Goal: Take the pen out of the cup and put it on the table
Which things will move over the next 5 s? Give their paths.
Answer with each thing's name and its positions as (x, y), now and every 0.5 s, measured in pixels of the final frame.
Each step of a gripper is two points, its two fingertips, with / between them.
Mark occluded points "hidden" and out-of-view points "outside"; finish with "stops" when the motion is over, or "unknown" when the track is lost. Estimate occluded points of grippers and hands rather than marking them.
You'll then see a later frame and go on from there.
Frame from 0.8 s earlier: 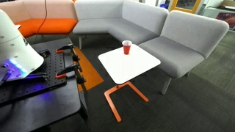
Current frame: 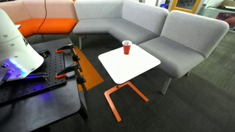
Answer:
gripper: outside (117, 13)/(105, 10) (127, 26)/(115, 24) (128, 28)/(117, 26) (128, 30)/(117, 30) (126, 37)/(119, 37) (129, 38)/(122, 38) (128, 41)/(124, 41) (129, 43)/(125, 42) (130, 44)/(127, 44) (130, 46)/(126, 45)

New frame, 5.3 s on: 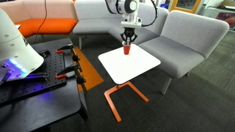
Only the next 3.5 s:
orange and grey pen: (127, 48) (127, 47) (126, 43) (126, 40) (126, 38) (125, 41) (123, 48) (121, 54)
gripper: (129, 46)/(126, 46) (128, 46)/(126, 46) (125, 43)/(124, 43) (130, 37)/(129, 37) (129, 34)/(128, 34) (125, 40)/(124, 40) (126, 47)/(125, 46) (121, 54)/(120, 53)

